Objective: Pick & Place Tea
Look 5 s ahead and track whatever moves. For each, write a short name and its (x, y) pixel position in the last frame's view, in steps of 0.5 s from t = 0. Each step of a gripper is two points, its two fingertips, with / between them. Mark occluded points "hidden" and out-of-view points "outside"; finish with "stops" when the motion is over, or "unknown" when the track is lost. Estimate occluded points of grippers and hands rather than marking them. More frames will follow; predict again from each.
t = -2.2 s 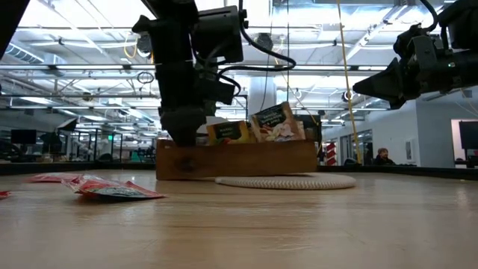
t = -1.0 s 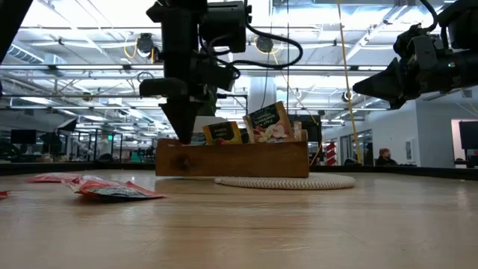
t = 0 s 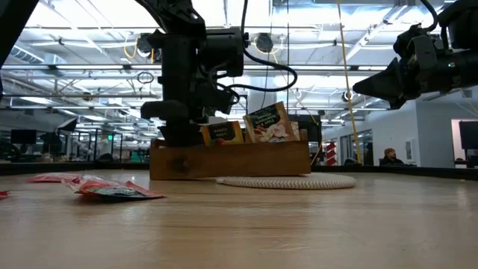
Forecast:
robot's left gripper: (183, 169)/(183, 169) (187, 165)/(187, 165) (190, 157)/(189, 158) (197, 148)/(197, 150) (184, 144)/(183, 146) (142, 95)/(142, 96) (16, 136)/(16, 127) outside outside outside outside

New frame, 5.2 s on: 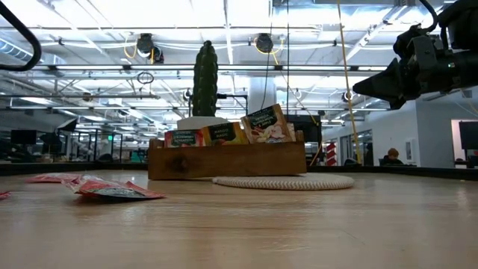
red strawberry tea packet: hidden hidden (6, 91) (102, 100) (199, 109) (196, 113) (189, 121) (185, 131) (183, 141) (181, 150) (181, 150)
robot's left gripper: outside outside outside (116, 95)/(116, 95) (201, 120)/(201, 120) (198, 113)/(198, 113) (187, 122)/(187, 122) (185, 123)/(188, 124) (183, 125)/(188, 126) (178, 124)/(193, 129) (171, 115)/(174, 122)

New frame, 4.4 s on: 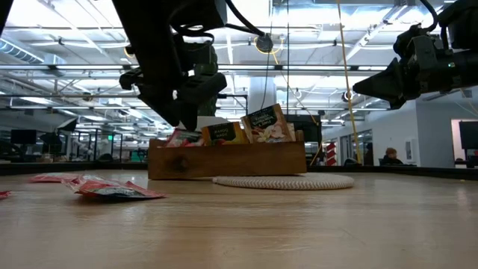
round woven mat: (283, 182) (283, 182) (283, 182) (283, 182) (283, 182) (291, 181) (293, 181) (292, 181) (294, 181) stops
red strawberry tea packet: (181, 150) (181, 150) (181, 150) (181, 150) (179, 148) (185, 147) (186, 146) (185, 145) (184, 142) (185, 136) (183, 141)
robot's left gripper: (178, 125)/(193, 129) (175, 106)/(182, 114) (166, 130)/(166, 130) (175, 140)/(175, 140) (173, 161)/(173, 161) (187, 169)/(187, 169) (187, 165)/(187, 165) (183, 166)/(183, 166) (183, 163)/(182, 167) (186, 153)/(184, 156) (180, 155)/(178, 158)

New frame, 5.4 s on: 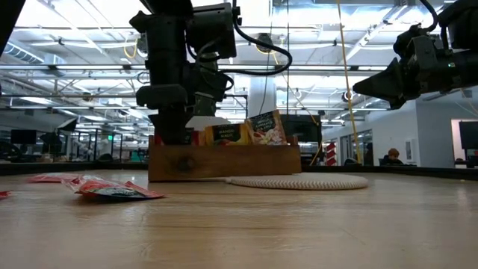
red strawberry tea packet: (55, 178) (55, 178) (55, 178) (56, 178) (56, 177) (71, 161) (106, 121) (142, 88) (166, 85) (173, 106) (177, 123)
robot's left gripper: (176, 158)/(176, 158) (184, 139)/(184, 139) (147, 113)/(146, 113) (66, 140)/(64, 143) (84, 174)/(66, 184) (73, 190)/(63, 194) (80, 173)/(80, 173) (165, 61)/(165, 60) (172, 67)/(172, 66) (186, 84)/(186, 84) (187, 103)/(187, 102)

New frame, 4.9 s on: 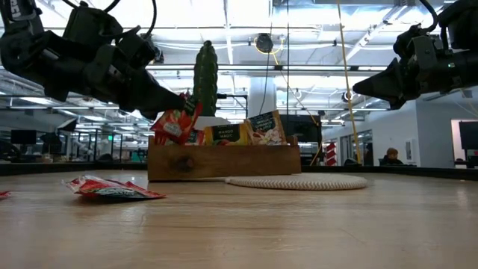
wooden tea box: (224, 161) (224, 161) (224, 161) (223, 161) (219, 161) (219, 161) (219, 161) (219, 161) (218, 161) (216, 161) (214, 161)
red strawberry tea packet: (175, 151) (175, 151) (175, 151) (173, 151) (168, 150) stops
red strawberry tea packet: (177, 120) (178, 134) (178, 139) (177, 140) (173, 142) (172, 143) (172, 144) stops
robot's left gripper: (187, 101)/(186, 101) (189, 114)/(189, 112) (188, 117)/(189, 113) (206, 88)/(208, 81) (195, 122)/(194, 122) (195, 115)/(195, 116) (173, 127)/(171, 130) (169, 114)/(167, 116) (172, 117)/(172, 119) (170, 126)/(169, 128) (169, 127)/(167, 130)

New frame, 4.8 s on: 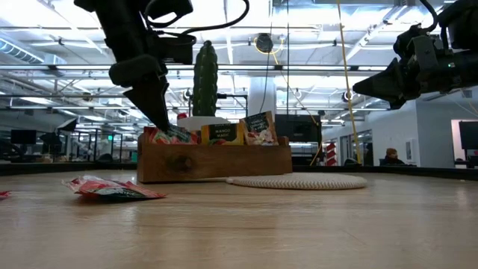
red strawberry tea packet: (170, 147) (170, 146) (172, 140) (178, 129) (175, 130) (171, 130) (168, 131) (170, 137) stops
robot's left gripper: (170, 127)/(168, 129) (169, 128)/(166, 130) (170, 124)/(170, 125) (175, 110)/(175, 110) (176, 96)/(176, 96) (164, 105)/(164, 105) (160, 110)/(160, 110) (158, 115)/(159, 115) (156, 106)/(162, 108) (173, 115)/(181, 117) (210, 145)/(211, 145)

